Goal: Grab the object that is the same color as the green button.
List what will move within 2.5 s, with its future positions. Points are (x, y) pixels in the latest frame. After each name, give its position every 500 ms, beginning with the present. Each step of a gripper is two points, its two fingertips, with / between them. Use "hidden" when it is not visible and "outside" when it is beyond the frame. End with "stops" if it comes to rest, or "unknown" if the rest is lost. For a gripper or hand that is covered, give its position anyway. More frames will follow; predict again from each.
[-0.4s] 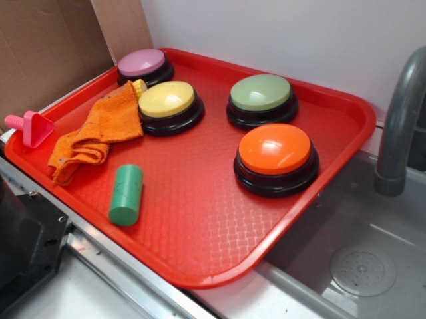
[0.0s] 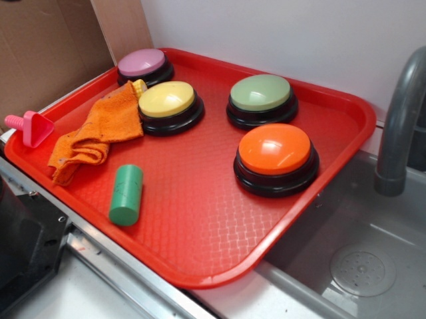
green cylinder block: (126, 195) (126, 195) (126, 195) (125, 192) (122, 175) (113, 94)
robot's right gripper: outside (43, 78)/(89, 80) (101, 168)/(153, 159) (120, 197)/(169, 187) (123, 175)/(160, 173) (126, 67)/(155, 76)

